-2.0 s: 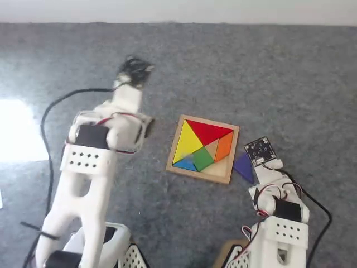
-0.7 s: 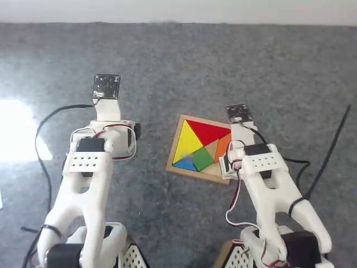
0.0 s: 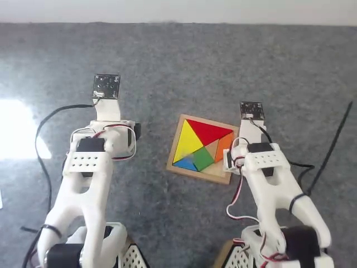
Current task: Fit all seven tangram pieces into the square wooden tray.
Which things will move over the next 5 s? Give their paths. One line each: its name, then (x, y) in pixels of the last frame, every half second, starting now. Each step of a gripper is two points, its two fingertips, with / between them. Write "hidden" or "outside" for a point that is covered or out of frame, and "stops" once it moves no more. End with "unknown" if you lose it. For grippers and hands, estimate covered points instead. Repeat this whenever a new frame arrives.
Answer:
purple triangle tangram piece: hidden (249, 170) (258, 176) (262, 180) (263, 182) (266, 183) hidden hidden (266, 183) stops
left gripper: (122, 137)/(137, 133) (122, 137)/(137, 133) (122, 137)/(137, 132) (128, 138)/(144, 134) (128, 138)/(144, 134) (128, 138)/(144, 134) (126, 141)/(142, 137) (114, 144)/(129, 140) (104, 147)/(119, 142) stops
right gripper: (233, 166)/(254, 165) (237, 164)/(255, 163) (248, 166)/(262, 167) (253, 168)/(264, 168) (255, 168)/(266, 165) (260, 169)/(271, 164) (260, 187)/(269, 176) (265, 190)/(270, 177) (268, 193)/(271, 177) (262, 195)/(269, 176) (260, 193)/(269, 176)

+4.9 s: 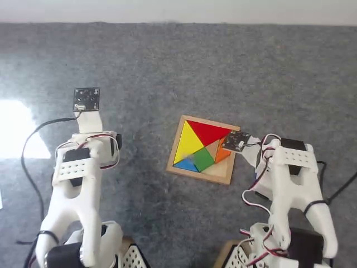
purple triangle tangram piece: (266, 183) hidden hidden hidden hidden hidden hidden (262, 188) hidden hidden (260, 190)
right gripper: (261, 193)/(269, 176) (260, 191)/(269, 177) (260, 189)/(268, 177) (260, 189)/(269, 178) (259, 188)/(268, 177) (255, 187)/(265, 177) (254, 186)/(264, 175) (253, 190)/(262, 175) (253, 200)/(260, 177) (257, 206)/(262, 181) (260, 210)/(263, 185)

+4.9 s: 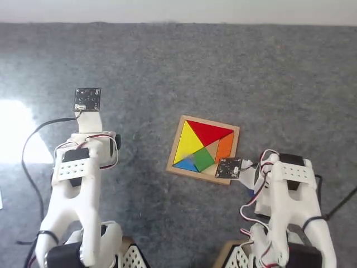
purple triangle tangram piece: (260, 190) hidden hidden hidden (288, 190) (288, 190) (287, 190) hidden hidden hidden hidden
right gripper: (261, 211)/(264, 185) (254, 207)/(258, 184) (254, 204)/(259, 182) (258, 200)/(264, 180) (281, 189)/(288, 174) (291, 190)/(300, 176) (285, 197)/(294, 181) (279, 198)/(288, 181) (276, 196)/(286, 180) stops

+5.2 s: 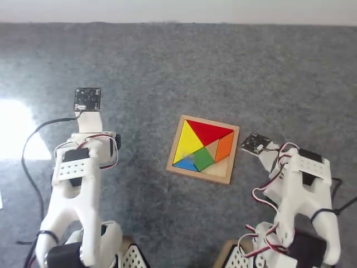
purple triangle tangram piece: hidden hidden hidden hidden (281, 185) (277, 180) (253, 169) hidden hidden hidden (218, 168)
left gripper: (104, 147)/(118, 142) (104, 147)/(118, 142) (104, 147)/(118, 142) (104, 147)/(118, 142) (104, 147)/(118, 142) (104, 147)/(118, 142) (104, 147)/(118, 142) (104, 147)/(118, 142) (109, 147)/(124, 143) stops
right gripper: (274, 196)/(283, 180) (277, 195)/(286, 179) (276, 197)/(284, 181) (276, 197)/(285, 181) (277, 195)/(286, 179) (274, 189)/(281, 173) (253, 179)/(255, 162) (228, 174)/(222, 159) (223, 174)/(214, 159) (223, 174)/(214, 160) (228, 173)/(218, 157)

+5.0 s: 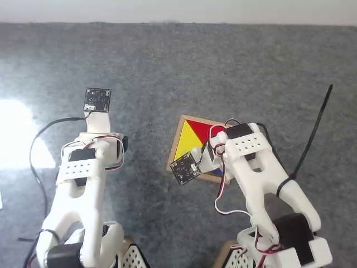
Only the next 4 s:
left gripper: (110, 147)/(126, 143) (110, 147)/(126, 143) (110, 147)/(126, 143) (110, 146)/(128, 142) (109, 145)/(130, 140) (108, 144)/(133, 139) (127, 156)/(154, 151) (133, 171)/(153, 174) (133, 172)/(153, 175)
right gripper: (228, 173)/(218, 157) (222, 156)/(221, 141) (222, 160)/(231, 147) (229, 163)/(241, 154) (238, 167)/(251, 160) (248, 170)/(261, 166) (261, 183)/(272, 178) stops

